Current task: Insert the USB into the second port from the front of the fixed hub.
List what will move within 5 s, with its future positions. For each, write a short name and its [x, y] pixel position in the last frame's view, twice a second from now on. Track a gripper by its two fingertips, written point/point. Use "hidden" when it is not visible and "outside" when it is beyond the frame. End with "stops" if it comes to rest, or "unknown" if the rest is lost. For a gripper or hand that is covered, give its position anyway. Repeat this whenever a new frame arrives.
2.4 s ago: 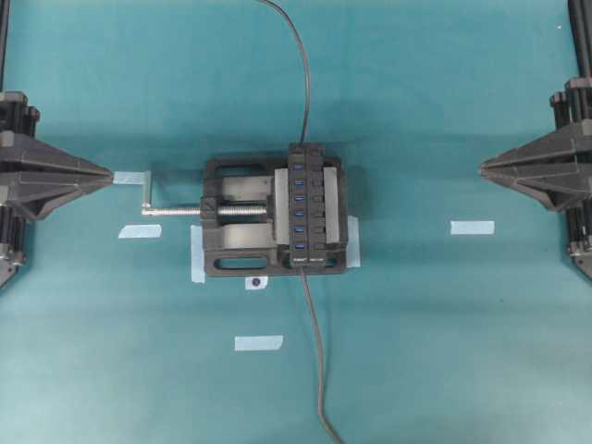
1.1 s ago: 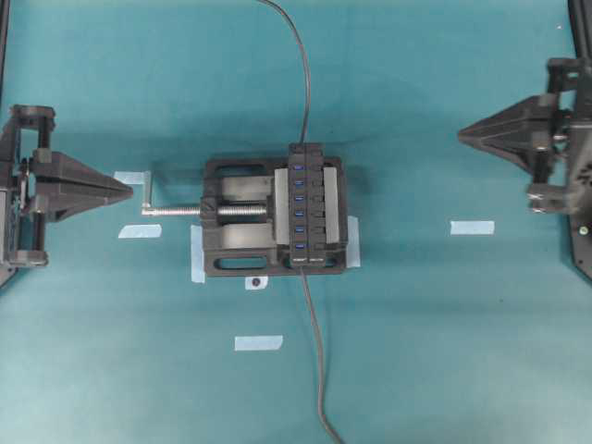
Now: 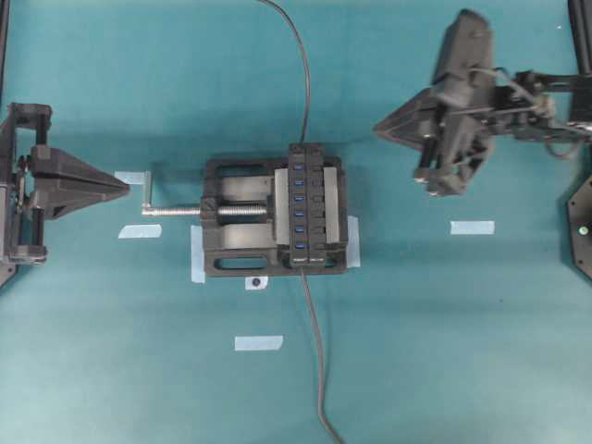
black USB plug with cable: [300, 149] [300, 149] [300, 149] [300, 149] [300, 149] [300, 149] [300, 149] [300, 149] [299, 149] [297, 148] [296, 138]
robot's left gripper: [125, 171]/[125, 174] [125, 171]/[125, 174] [122, 171]/[122, 173] [118, 171]/[118, 174] [118, 171]/[118, 174] [118, 171]/[118, 173] [112, 170]/[112, 172] stops
robot's right gripper: [385, 126]/[385, 126] [352, 128]/[352, 128] [338, 134]/[338, 134] [326, 139]/[326, 139] [325, 144]/[326, 137] [315, 168]/[321, 117] [302, 166]/[307, 116] [303, 160]/[307, 123] [304, 144]/[304, 137] [304, 144]/[304, 138] [298, 135]/[299, 129]

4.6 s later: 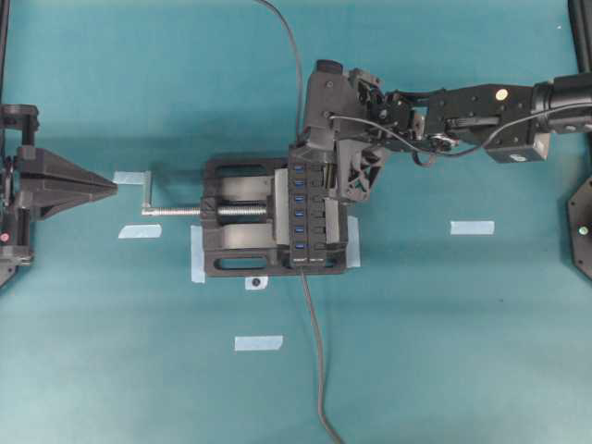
black USB plug with cable: [297, 148] [295, 134] [297, 141] [297, 149] [298, 187] [298, 207] [299, 216] [299, 223] [300, 224] stops
robot's right gripper: [303, 144]/[303, 137] [301, 134]/[302, 127] [305, 140]/[305, 133] [303, 152]/[304, 145] [303, 186]/[303, 180] [305, 204]/[305, 198] [305, 215]/[306, 209] [306, 219]/[306, 212] [307, 220]/[307, 214] [309, 222]/[310, 216] [311, 223]/[311, 217]

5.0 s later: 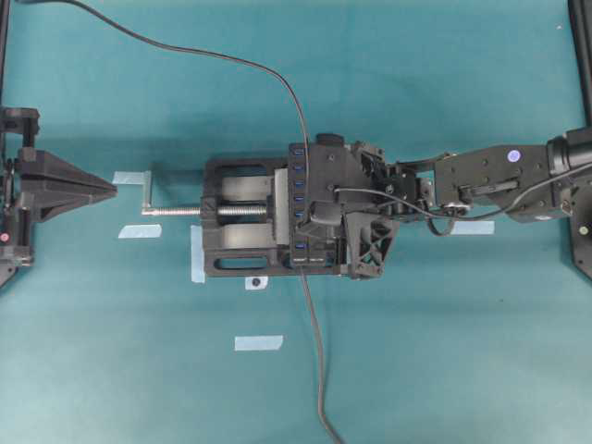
robot's right gripper: [311, 223]/[311, 217] [310, 223]/[310, 217] [313, 227]/[314, 221] [315, 228]/[316, 223] [314, 228]/[315, 222] [317, 249]/[317, 208] [316, 250]/[316, 202] [313, 242]/[314, 193] [323, 241]/[324, 191] [343, 238]/[344, 186] [343, 239]/[343, 187]

